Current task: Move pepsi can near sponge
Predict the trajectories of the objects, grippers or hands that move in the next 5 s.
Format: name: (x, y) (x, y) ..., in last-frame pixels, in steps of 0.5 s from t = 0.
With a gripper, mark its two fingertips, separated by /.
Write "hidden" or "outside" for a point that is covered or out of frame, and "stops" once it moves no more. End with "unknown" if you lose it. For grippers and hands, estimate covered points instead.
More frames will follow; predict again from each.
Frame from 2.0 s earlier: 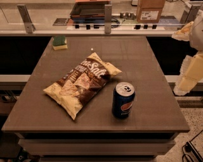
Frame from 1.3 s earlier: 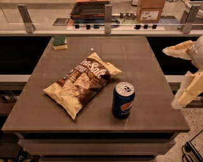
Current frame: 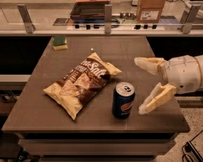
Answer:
blue pepsi can: (123, 100) (123, 100) (123, 100) (123, 100) (123, 100) (123, 100) (122, 100) (125, 95) (132, 78) (137, 58) (131, 42)
robot gripper: (135, 60)/(141, 111) (131, 65)/(135, 116) (129, 71)/(130, 121) (126, 76)/(126, 119) (121, 84)/(119, 108) (120, 84)/(117, 106) (119, 84)/(116, 106) (122, 79)/(119, 100) (130, 63)/(126, 82) (134, 43)/(130, 59) (128, 27)/(123, 42)

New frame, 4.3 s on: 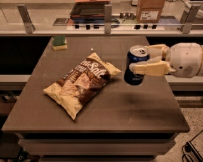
blue pepsi can: (136, 65) (134, 46) (124, 32) (113, 27) (102, 24) (93, 23) (88, 23) (85, 27) (80, 31) (76, 34) (73, 37)
robot gripper: (134, 51)/(130, 67) (131, 32)/(127, 47) (122, 18)/(117, 32) (111, 14)/(106, 26) (100, 12)/(95, 22) (90, 12)/(85, 20) (85, 13)/(80, 21) (83, 17)/(78, 26) (77, 22)/(73, 29) (73, 25)/(69, 32) (70, 28)/(66, 35)

